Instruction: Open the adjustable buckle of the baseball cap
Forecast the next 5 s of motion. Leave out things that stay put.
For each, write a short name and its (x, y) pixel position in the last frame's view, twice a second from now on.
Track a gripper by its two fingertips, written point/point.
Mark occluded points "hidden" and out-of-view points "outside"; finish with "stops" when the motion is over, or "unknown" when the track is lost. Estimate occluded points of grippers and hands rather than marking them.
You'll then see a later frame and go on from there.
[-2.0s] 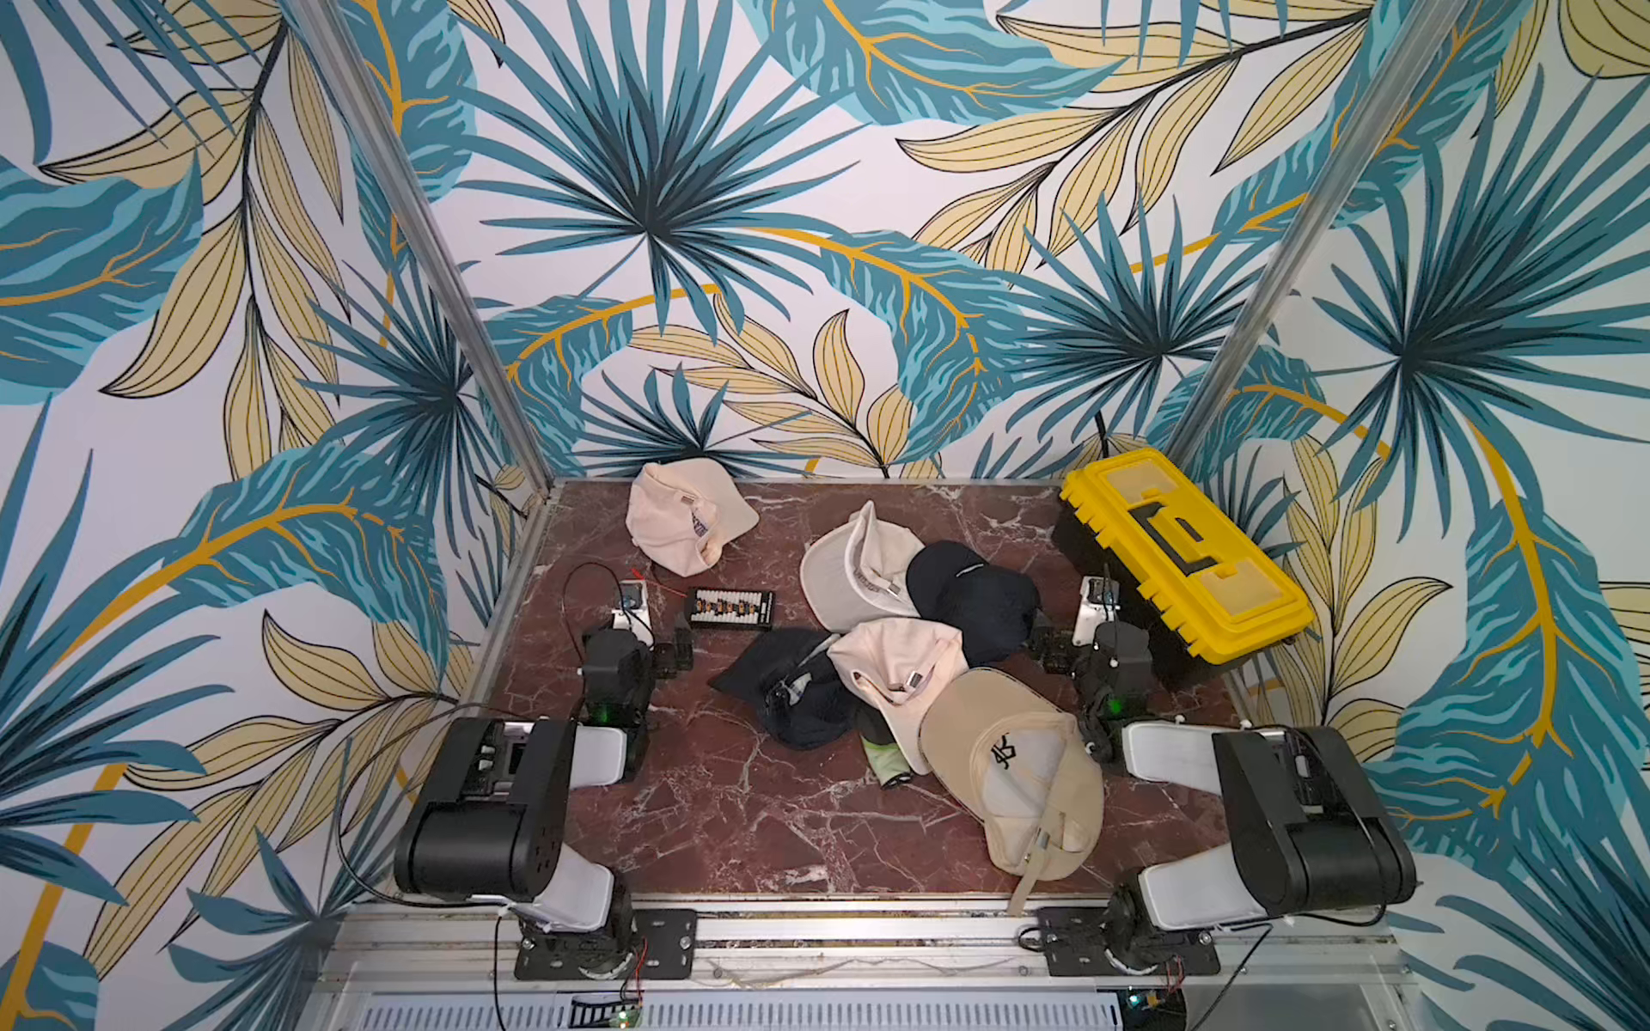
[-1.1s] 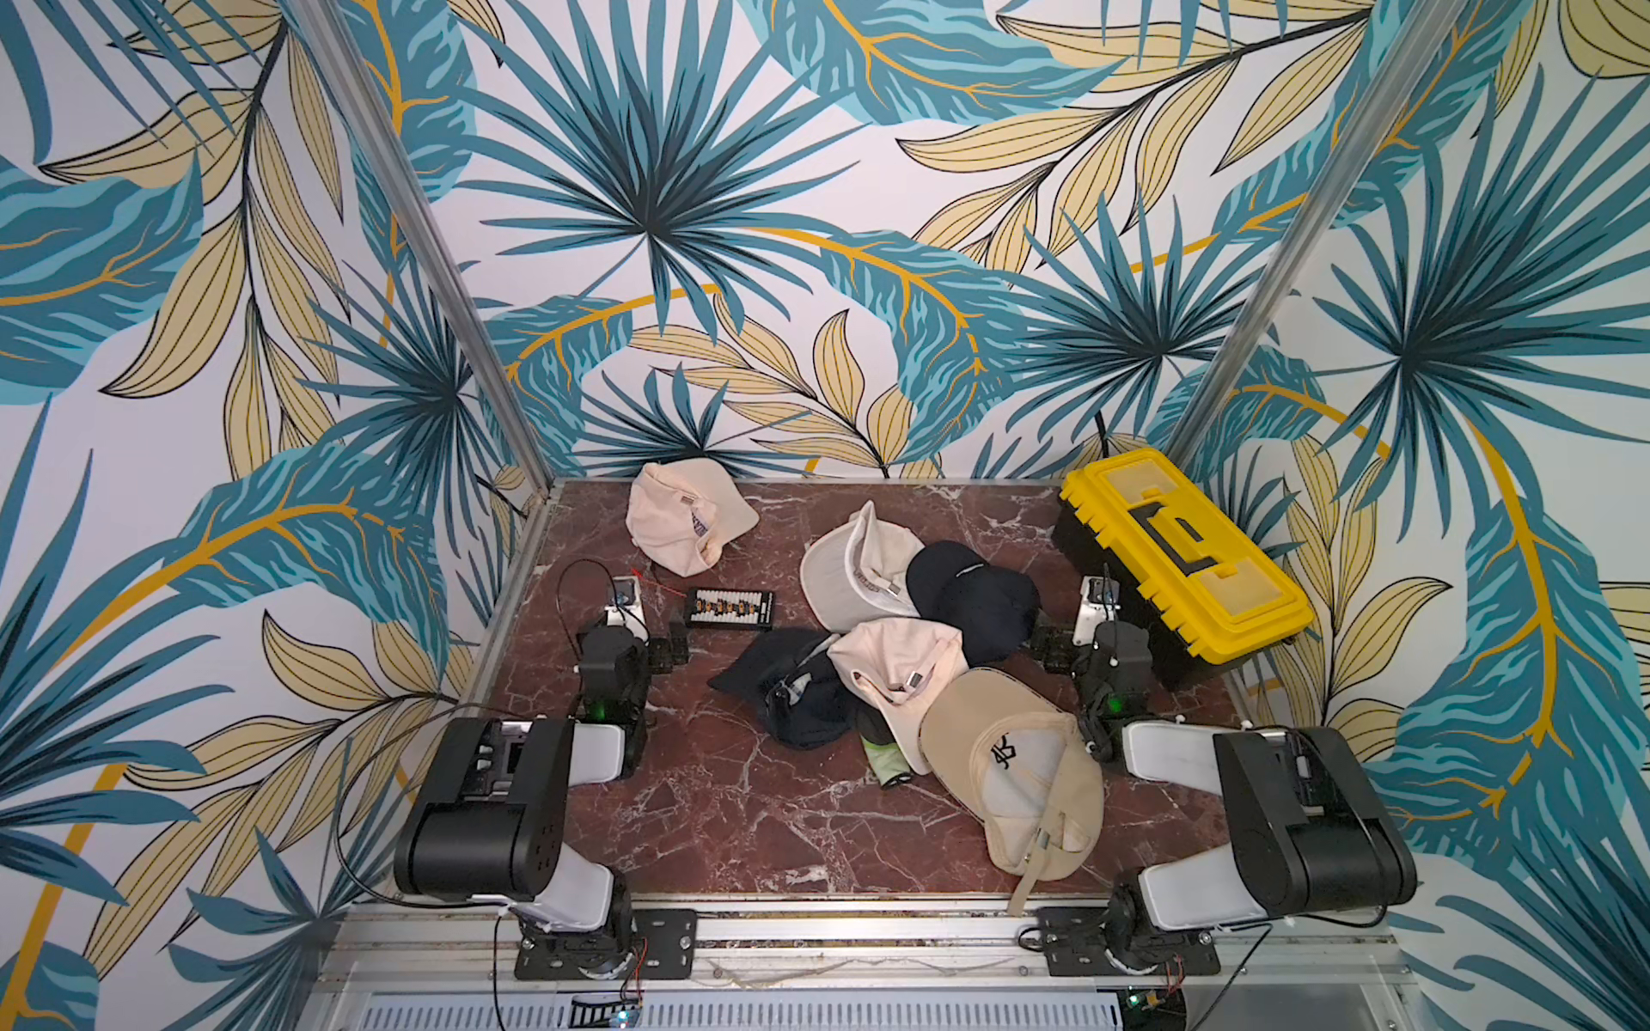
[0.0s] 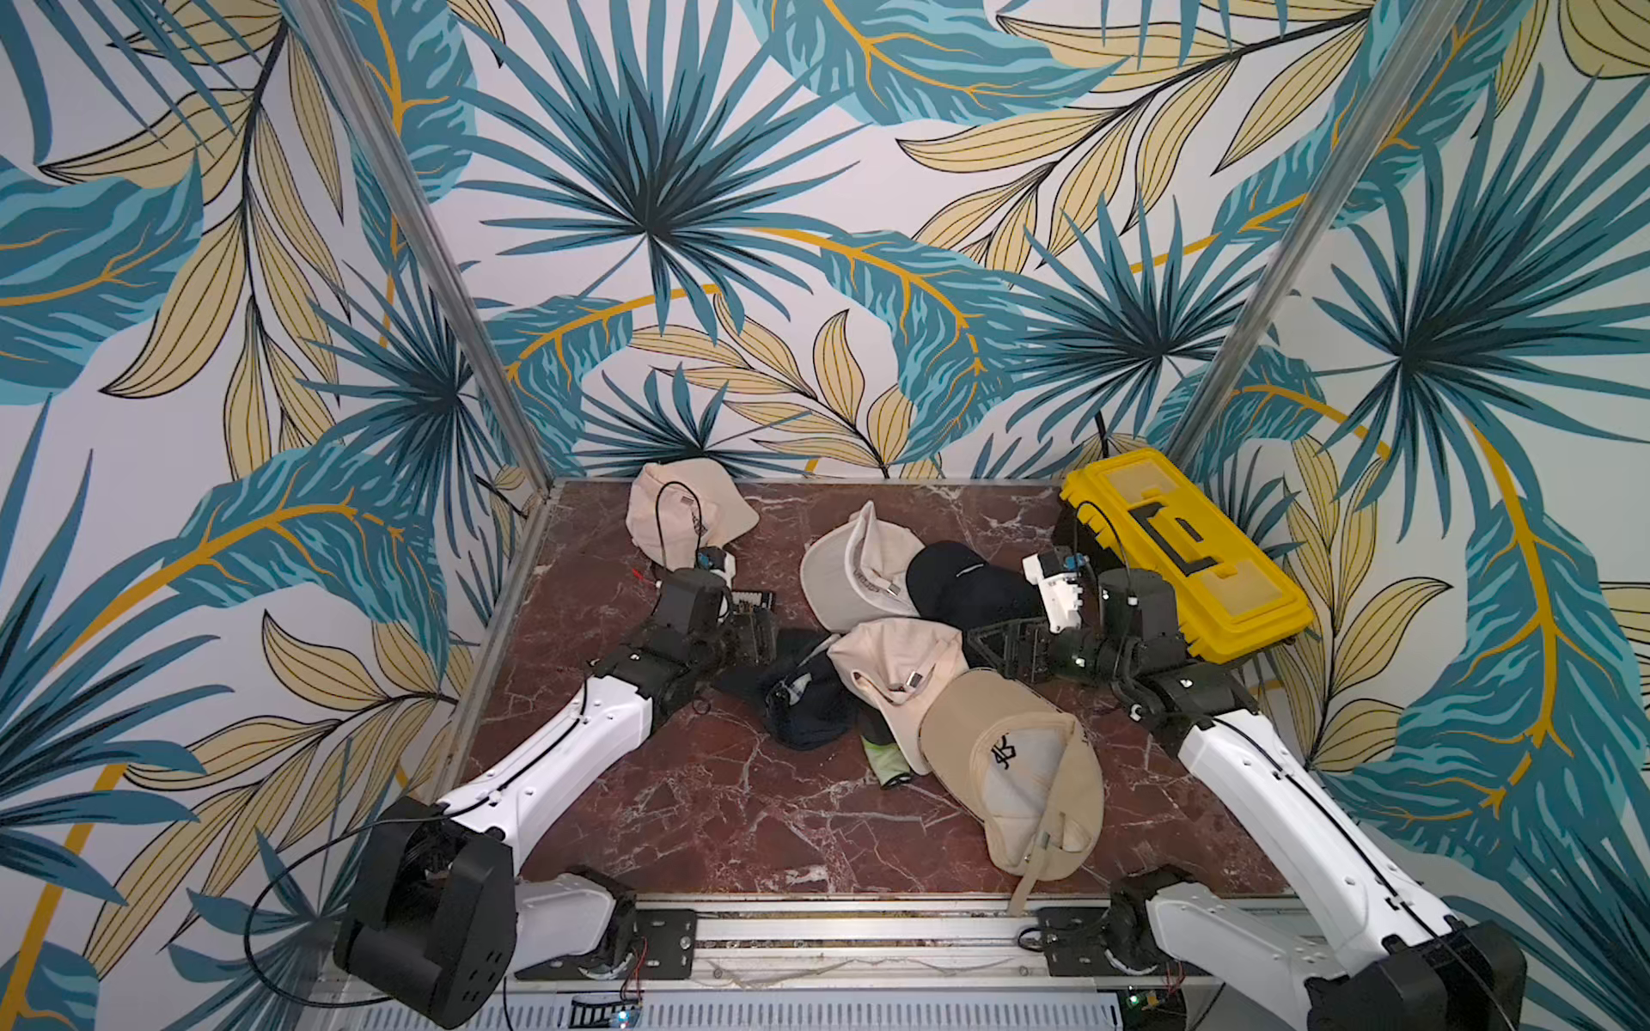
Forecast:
navy baseball cap: (789, 683) (789, 683) (794, 686) (772, 629) (784, 594) (818, 574) (837, 580) (848, 581) (857, 585) stops
robot's left gripper: (728, 623)/(776, 620) (721, 701)/(766, 681) (739, 712)/(763, 696) (728, 651)/(730, 650) (761, 582)/(764, 583) (789, 578)/(791, 579) (805, 590)/(807, 590) (814, 586)/(816, 587) (824, 588)/(826, 588) stops
robot's right gripper: (971, 635)/(1003, 631) (962, 650)/(997, 644) (958, 653)/(992, 647) (945, 639)/(973, 632) (901, 653)/(917, 621) (869, 679)/(880, 637) (838, 647)/(850, 610) (837, 640)/(843, 623) (838, 662)/(841, 643) stops

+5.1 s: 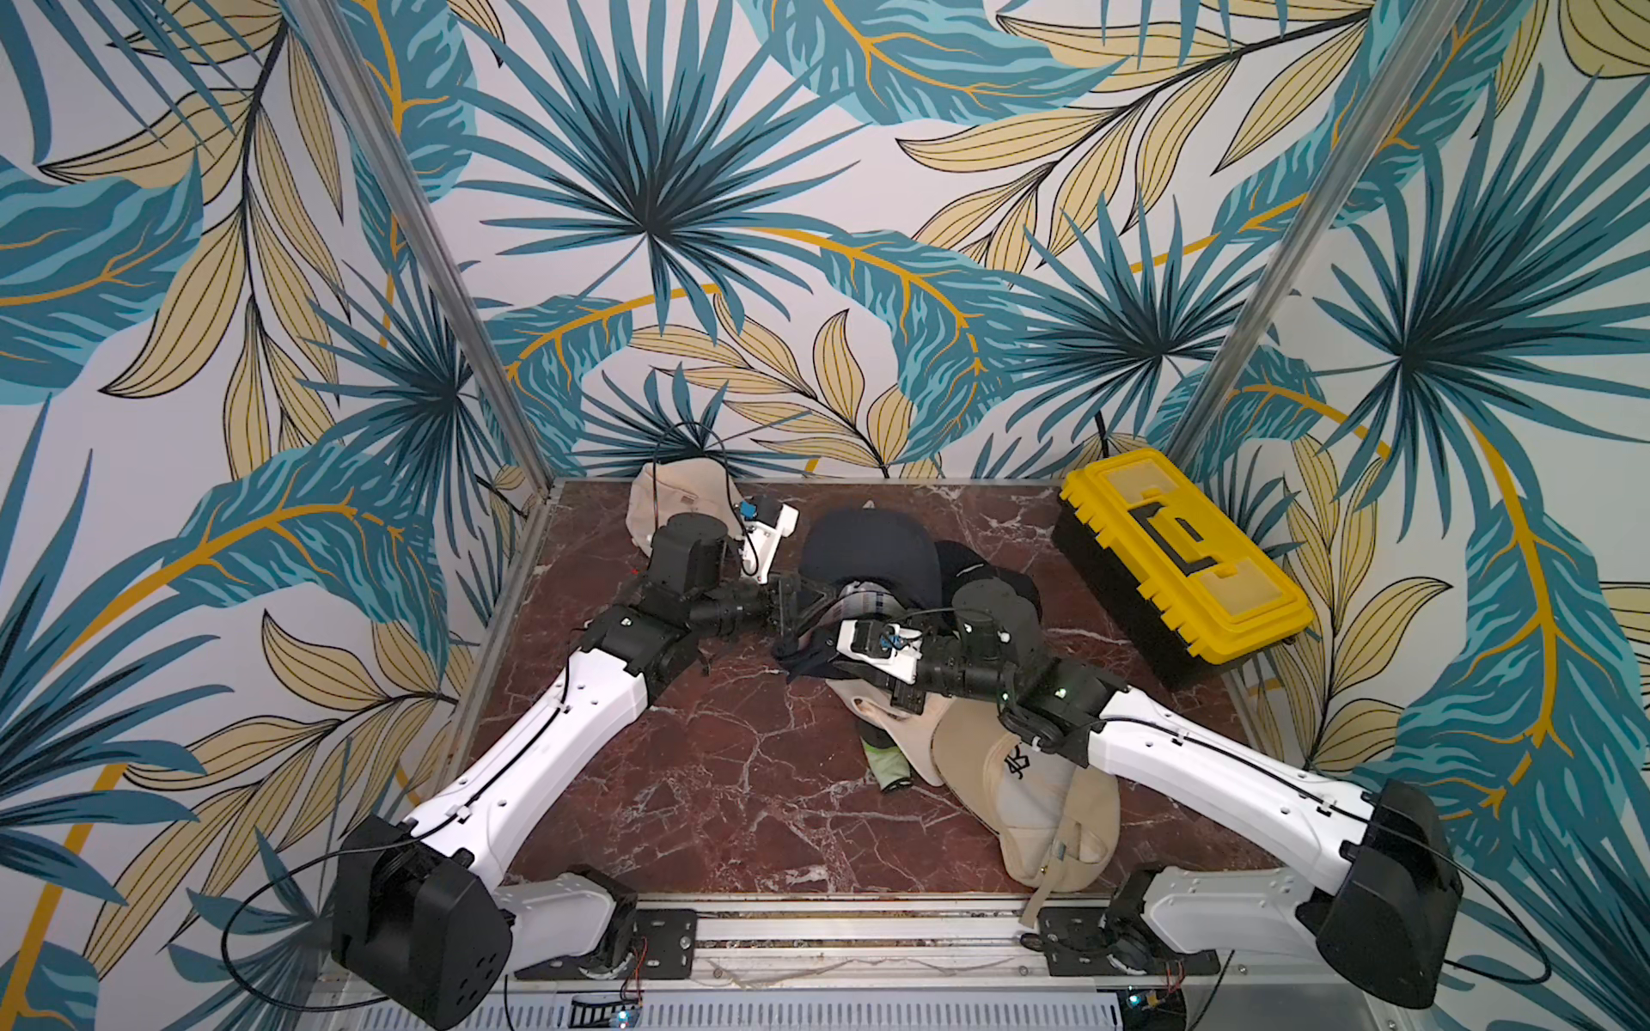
navy baseball cap: (866, 590) (869, 593) (873, 594) (876, 591) (876, 592) (859, 577) (855, 622) (856, 691) (874, 684) (881, 691) (880, 699)
robot's left gripper: (832, 593)/(834, 594) (834, 596)/(836, 597) (840, 595)/(842, 595) (844, 591)/(846, 591) (846, 592)/(848, 592) (836, 584)/(838, 584) (807, 569)/(815, 569) (798, 563)/(834, 576) (814, 552)/(837, 593) (851, 589)/(857, 635) (866, 616)/(866, 644)
robot's right gripper: (834, 663)/(839, 641) (828, 659)/(835, 633) (830, 665)/(843, 625) (857, 677)/(865, 637) (860, 659)/(867, 633) (881, 633)/(881, 632) (891, 637)/(891, 636) (861, 661)/(861, 660) (888, 650)/(888, 650) (884, 663)/(884, 662) (881, 663)/(881, 662)

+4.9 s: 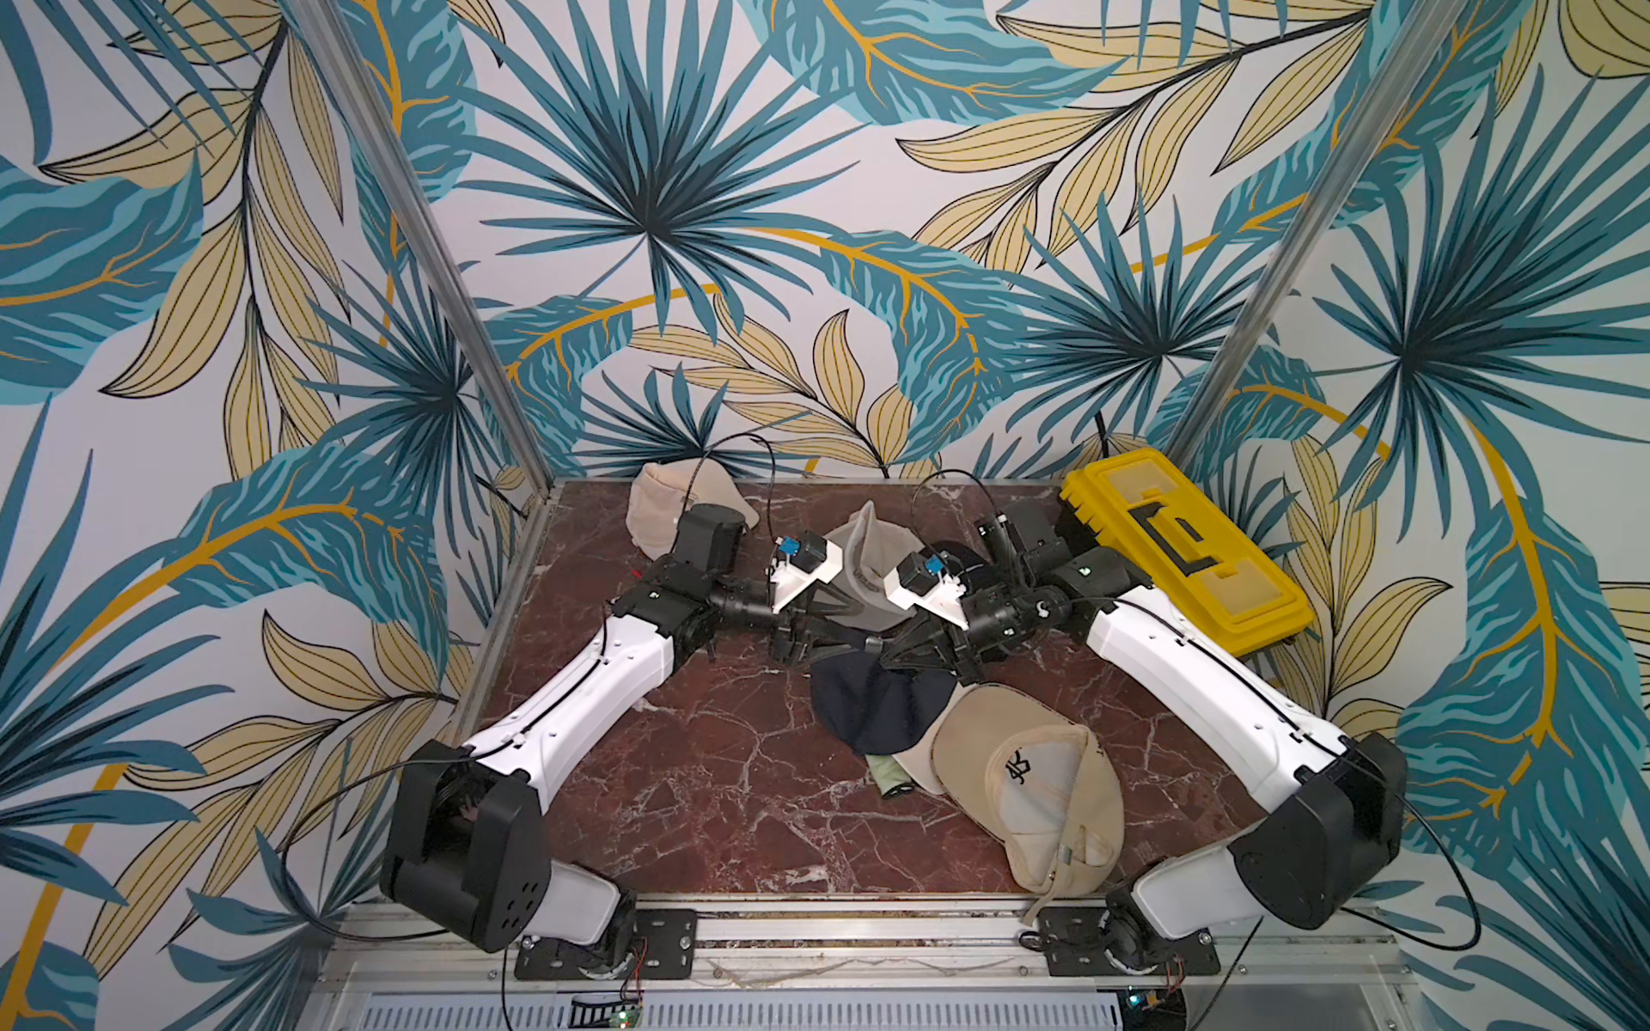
navy baseball cap: (879, 699) (882, 701) (882, 699) (869, 686) (862, 682) (857, 687) (859, 691) (862, 691) (863, 691) (866, 691) (843, 670)
robot's left gripper: (862, 609)/(863, 644) (878, 624)/(877, 642) (876, 630)/(876, 632) (872, 613)/(872, 615) (875, 601)/(875, 603) (882, 595)/(881, 615) (891, 607)/(889, 623) stops
robot's right gripper: (881, 663)/(881, 662) (873, 660)/(873, 659) (879, 647)/(879, 646) (893, 646)/(892, 629) (885, 630)/(885, 629) (887, 641)/(887, 640) (888, 639)/(888, 638) (889, 632)/(889, 632) (879, 632)/(879, 631) (871, 627)/(871, 626) (905, 579)/(907, 577)

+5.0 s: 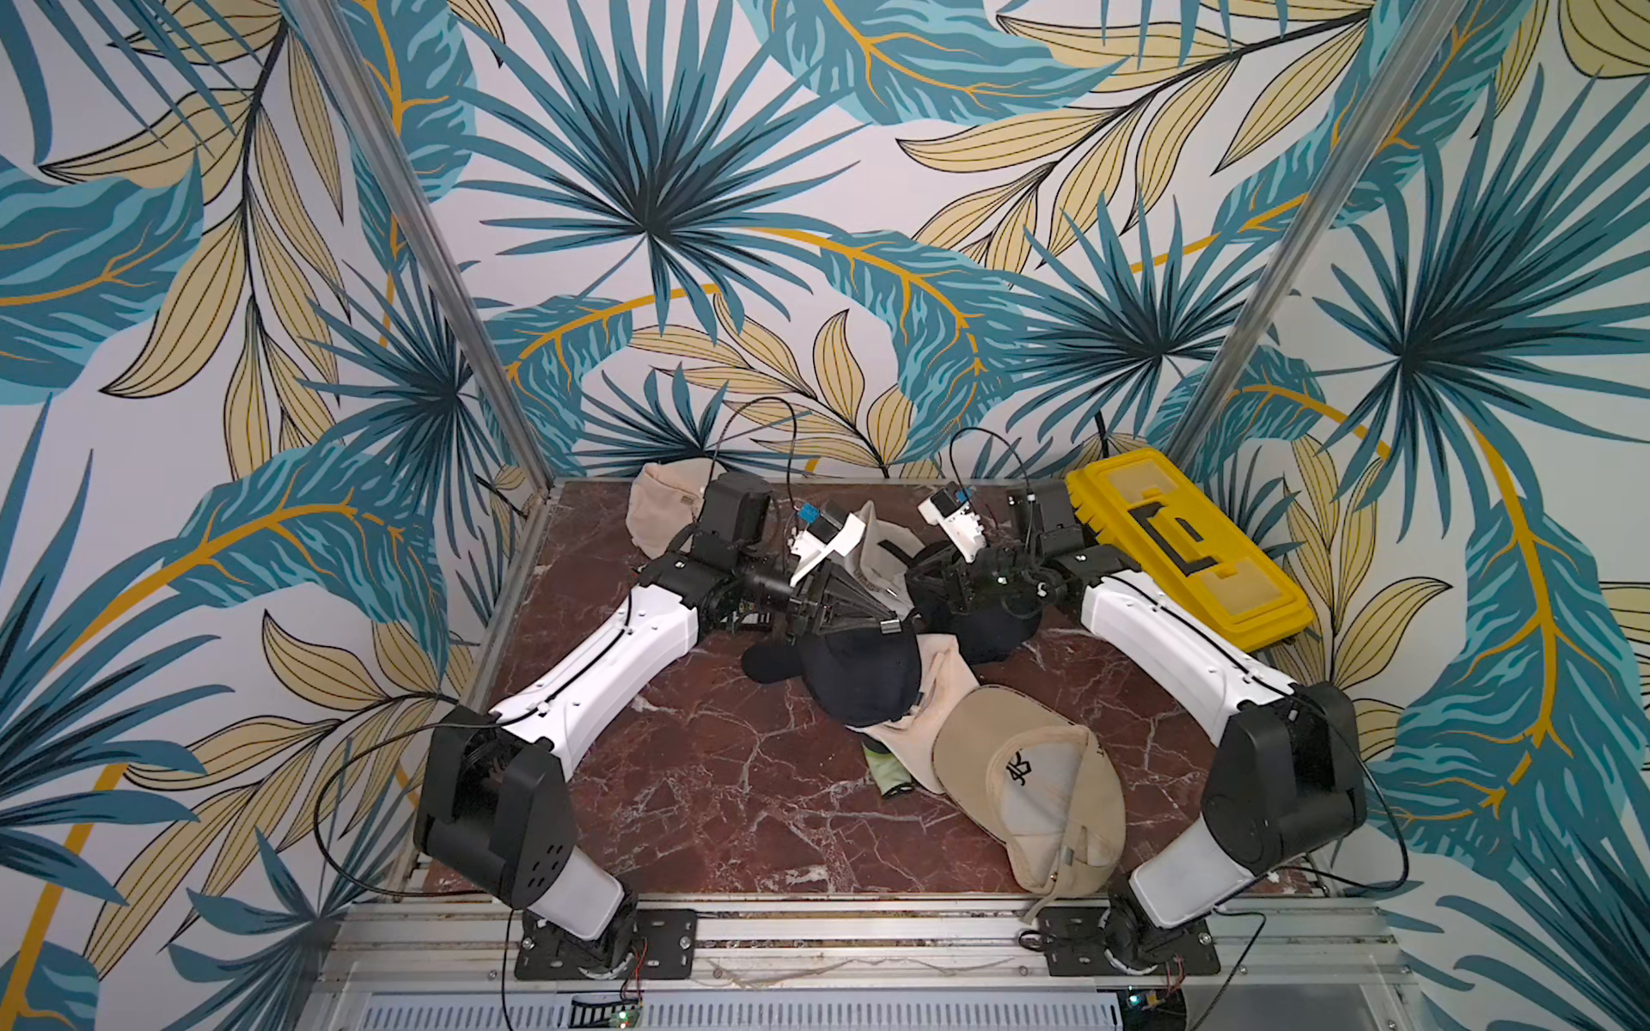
navy baseball cap: (843, 670) (807, 598) (661, 586) (565, 631) (581, 680) (585, 699) stops
pale pink cap with lettering: (905, 701) (905, 701) (905, 701) (905, 701) (905, 701) (905, 701) (907, 701) (901, 679) (890, 643) (883, 613) (889, 611)
green and black glove: (882, 742) (882, 742) (882, 742) (882, 742) (882, 742) (882, 742) (882, 742) (865, 730) (837, 710) (815, 693) (816, 691)
robot's left gripper: (889, 617)/(888, 618) (818, 523)/(819, 524) (639, 498)/(640, 497) (533, 569)/(534, 568) (567, 584)/(623, 567) (765, 607)/(806, 609) (821, 674)/(857, 671) (829, 717)/(864, 703) (862, 685)/(863, 685) (865, 618)/(867, 619) (867, 614)/(869, 614)
robot's right gripper: (905, 579)/(907, 577) (939, 558)/(978, 539) (965, 565)/(1007, 558) (968, 575)/(1009, 569) (963, 585)/(1006, 578) (962, 615)/(998, 611) (966, 639)/(1002, 636) (967, 642)/(1004, 640) (965, 646)/(998, 642) (947, 628)/(966, 635) (947, 607)/(957, 625)

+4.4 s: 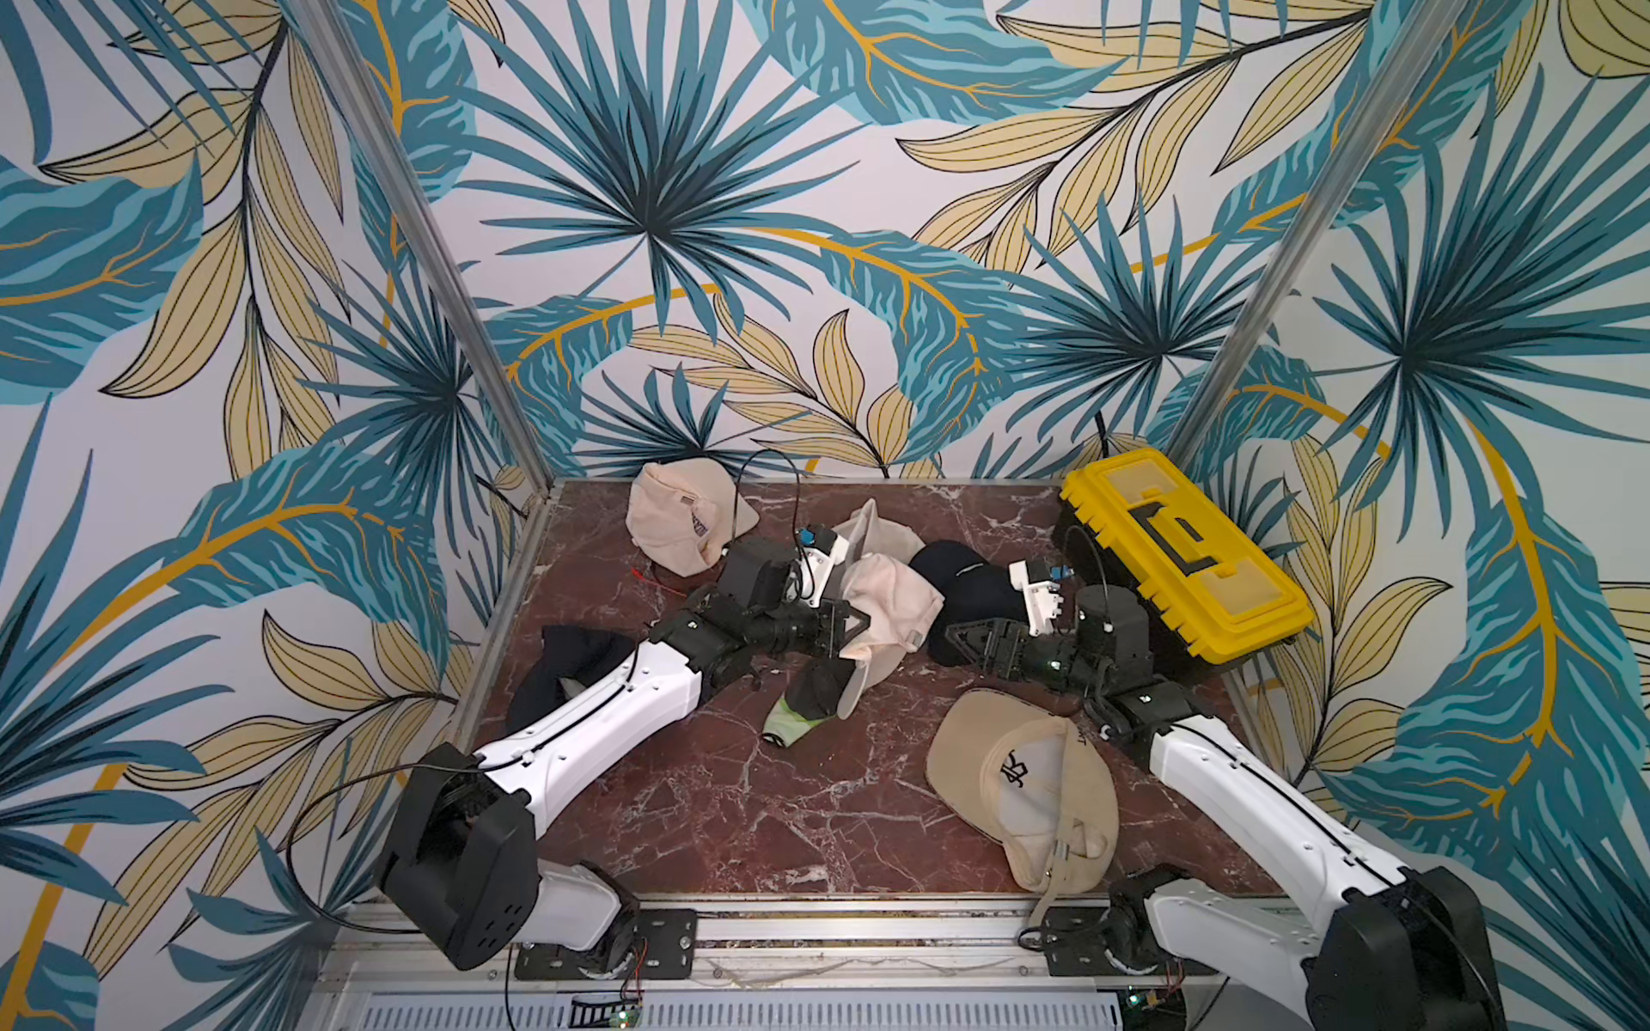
pale pink cap with lettering: (882, 613) (888, 612) (894, 610) (900, 608) (923, 627) (880, 637) (874, 662) (870, 671) (872, 650) (879, 626) (887, 647)
robot's left gripper: (867, 621)/(868, 621) (866, 615)/(867, 616) (875, 617)/(876, 618) (871, 611)/(882, 617) (838, 578)/(877, 611) (849, 570)/(877, 624) (866, 568)/(885, 622) (889, 594)/(899, 634) (900, 602)/(901, 603) (898, 566)/(899, 567) (901, 581)/(902, 582)
robot's right gripper: (948, 631)/(968, 634) (951, 610)/(962, 629) (935, 600)/(943, 621) (940, 594)/(941, 596) (926, 569)/(926, 569) (910, 579)/(910, 579) (911, 613)/(911, 612) (903, 619)/(903, 618) (907, 614)/(908, 595) (936, 595)/(953, 581) (912, 606)/(932, 582)

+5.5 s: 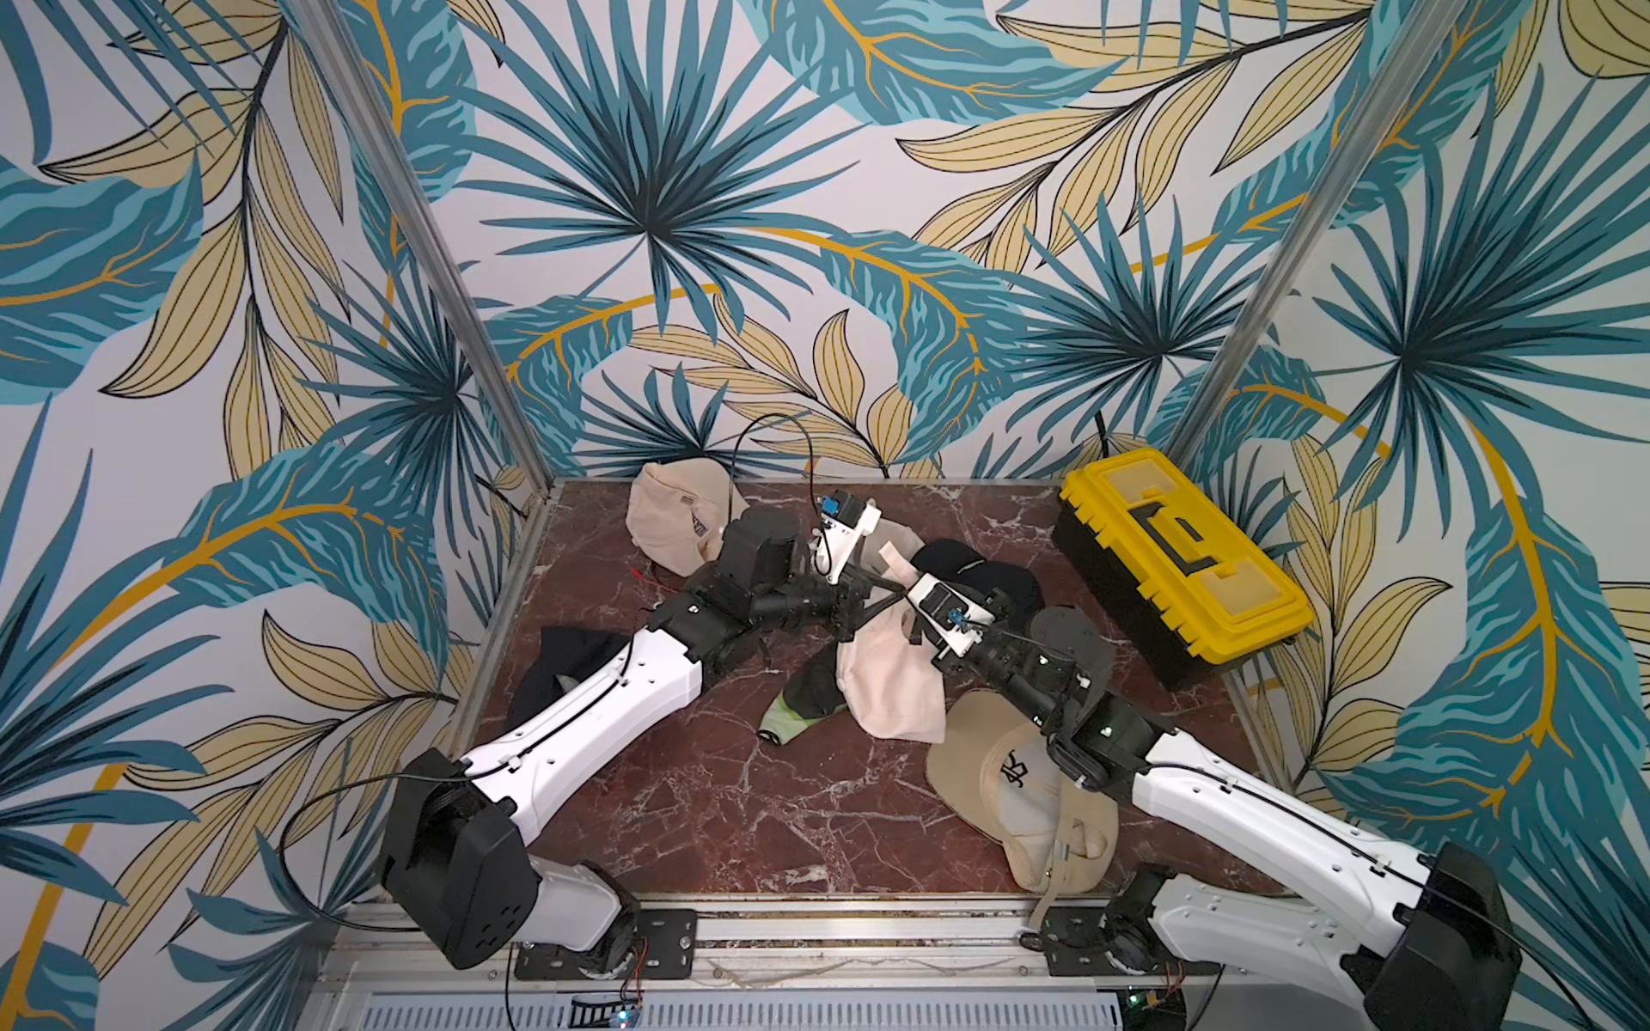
pale pink cap with lettering: (892, 660) (885, 660) (879, 660) (868, 703) (864, 729) stops
robot's left gripper: (903, 592)/(904, 593) (899, 592)/(899, 593) (896, 594)/(897, 594) (901, 602)/(909, 613) (862, 602)/(876, 610) (800, 686)/(825, 679) (797, 753)/(822, 737) (792, 772)/(820, 754) (776, 764)/(807, 744) (798, 766)/(830, 749) (813, 765)/(834, 754)
robot's right gripper: (906, 592)/(919, 576) (902, 593)/(916, 576) (901, 593)/(907, 585) (905, 608)/(905, 607) (897, 621)/(919, 596) (905, 677)/(939, 651) (901, 700)/(938, 679) stops

